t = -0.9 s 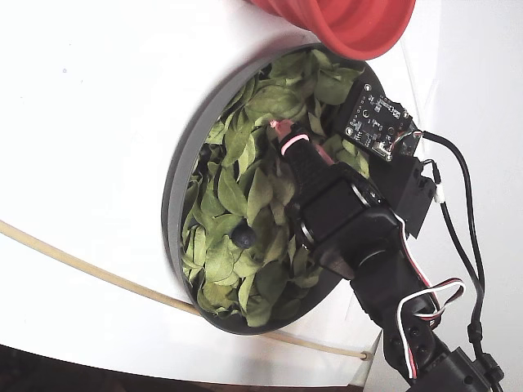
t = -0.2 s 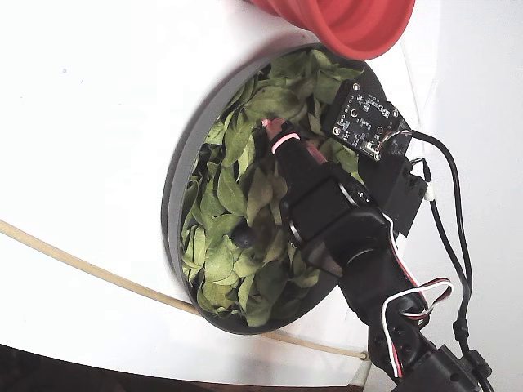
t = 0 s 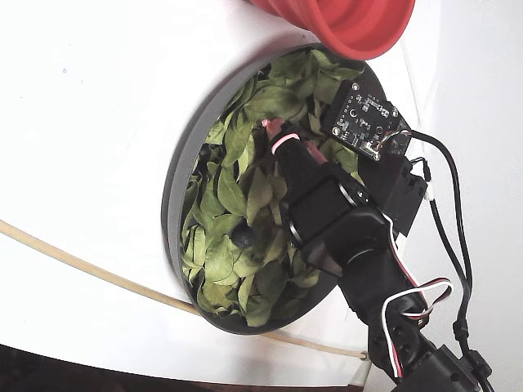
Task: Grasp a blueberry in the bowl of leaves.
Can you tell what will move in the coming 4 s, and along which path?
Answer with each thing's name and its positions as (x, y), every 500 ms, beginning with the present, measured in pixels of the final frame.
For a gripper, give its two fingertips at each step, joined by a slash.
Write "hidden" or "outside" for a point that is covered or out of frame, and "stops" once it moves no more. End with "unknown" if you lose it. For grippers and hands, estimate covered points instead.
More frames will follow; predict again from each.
black robot gripper with pink fingertips: (264, 122)/(272, 123) (263, 123)/(271, 124) (286, 114)/(297, 115) (281, 129)/(292, 129) (277, 135)/(288, 134) (273, 134)/(284, 134) (270, 134)/(280, 133) stops

